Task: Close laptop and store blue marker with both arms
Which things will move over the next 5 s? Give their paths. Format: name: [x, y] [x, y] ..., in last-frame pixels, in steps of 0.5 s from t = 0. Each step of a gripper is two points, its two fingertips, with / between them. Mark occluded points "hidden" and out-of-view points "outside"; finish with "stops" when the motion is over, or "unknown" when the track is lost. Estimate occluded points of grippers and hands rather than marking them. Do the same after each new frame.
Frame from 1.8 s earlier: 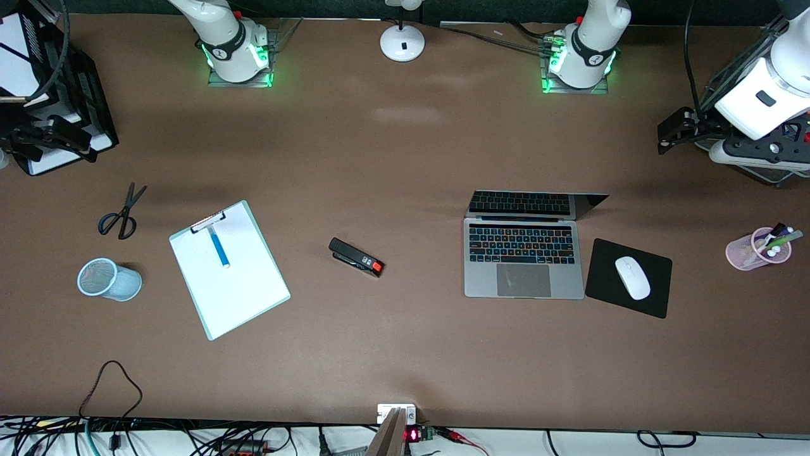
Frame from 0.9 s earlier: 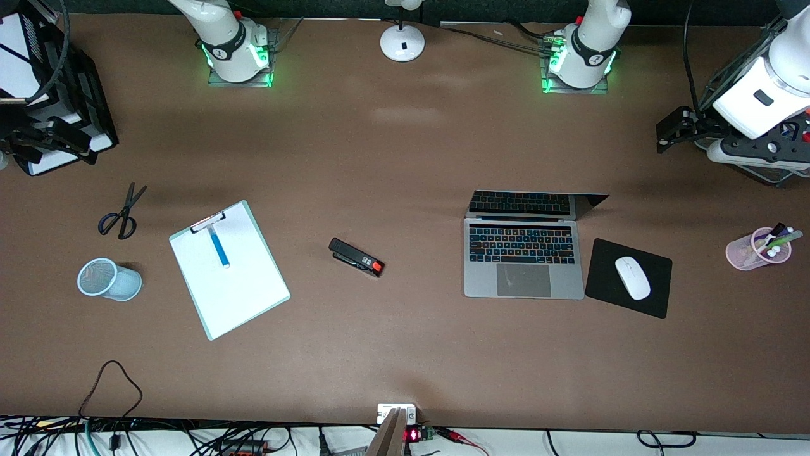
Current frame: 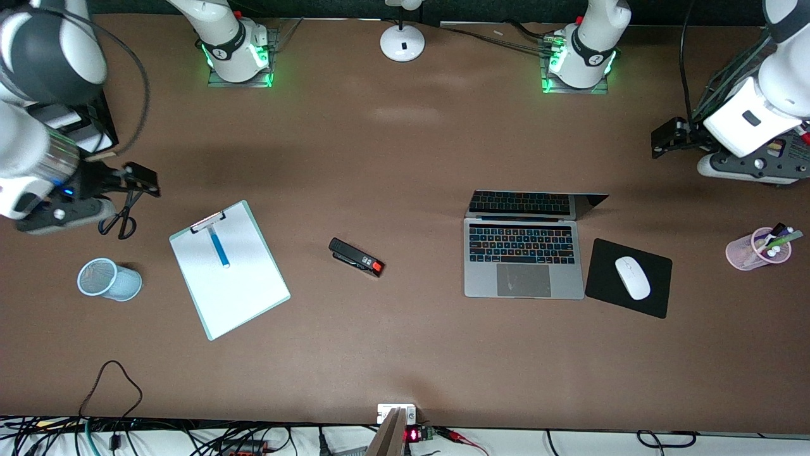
robot's left gripper: [653, 156]/[704, 161] [653, 162]/[685, 165] [659, 152]/[660, 152] [633, 156]/[633, 156] [579, 160]/[580, 161] [561, 171]/[561, 171] [548, 179]/[549, 179] [543, 188]/[543, 188] [539, 196]/[539, 196] [535, 209]/[536, 209] [532, 225]/[532, 225]
robot's right gripper: [112, 205]/[157, 194] [134, 231]/[175, 217] [152, 242]/[191, 228] [168, 252]/[203, 235] [186, 258]/[213, 241] [202, 265]/[222, 251] [208, 264]/[223, 253] [213, 262]/[225, 254] [218, 263]/[226, 257] stops

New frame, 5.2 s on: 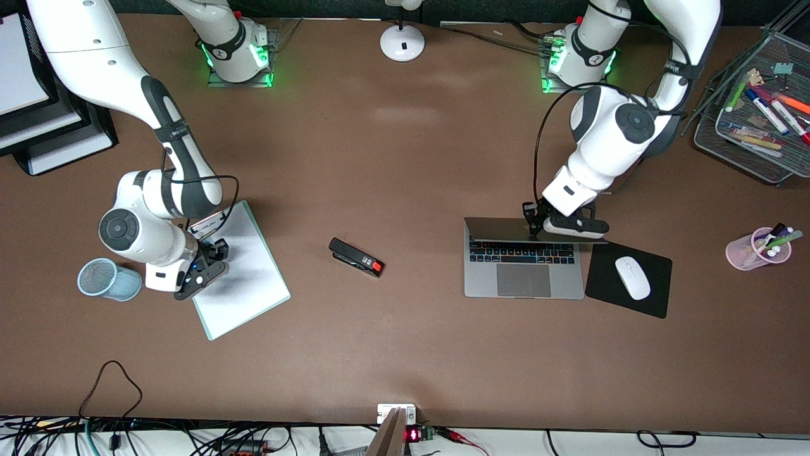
blue marker: hidden hidden [180, 256] [138, 258] [96, 261] [72, 262] [81, 266] [92, 270] [100, 272] [107, 274] [109, 275]
robot's left gripper: [529, 233]/[530, 233] [525, 249]/[526, 249] [523, 265]/[524, 265] [522, 278]/[523, 279] [520, 285]/[520, 285] [518, 286]/[519, 286] [518, 287]/[519, 287] [526, 274]/[526, 274] [560, 231]/[569, 232] [578, 203]/[618, 211] [624, 168]/[674, 176]
robot's right gripper: [216, 268]/[222, 264] [201, 275]/[207, 271] [182, 271]/[188, 265] [138, 267]/[143, 260] [99, 267]/[103, 260] [89, 271]/[93, 263] [96, 277]/[100, 269] [101, 277]/[105, 270] [99, 275]/[103, 267] [83, 289]/[103, 255] [87, 291]/[106, 254]

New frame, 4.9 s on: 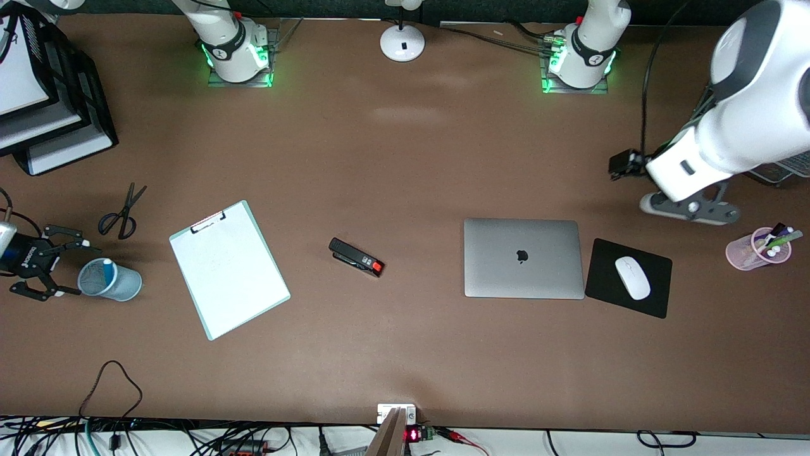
robot's left gripper: [611, 178]/[658, 186] [668, 152]/[722, 158] [674, 168]/[727, 172] [668, 161]/[720, 164] stops
robot's right gripper: [84, 290]/[103, 253] [86, 298]/[109, 261] [99, 280]/[128, 250] [105, 256]/[143, 232] [97, 232]/[141, 214] [101, 214]/[148, 200] [87, 210]/[137, 200] [70, 206]/[122, 206] [62, 199]/[114, 201] [55, 185]/[107, 187] [57, 186]/[108, 186]

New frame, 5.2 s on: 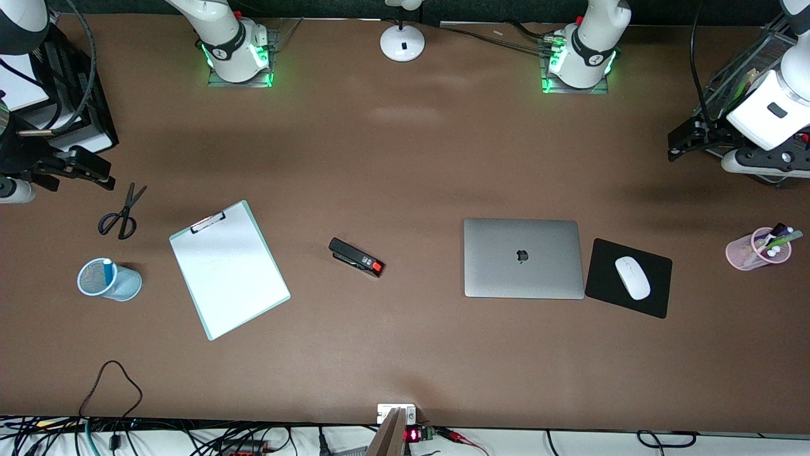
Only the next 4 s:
robot's right gripper: [59, 186]/[110, 185] [57, 184]/[108, 183] [51, 179]/[103, 177] [52, 173]/[104, 170] [53, 173]/[104, 170] [48, 171]/[99, 169] stops

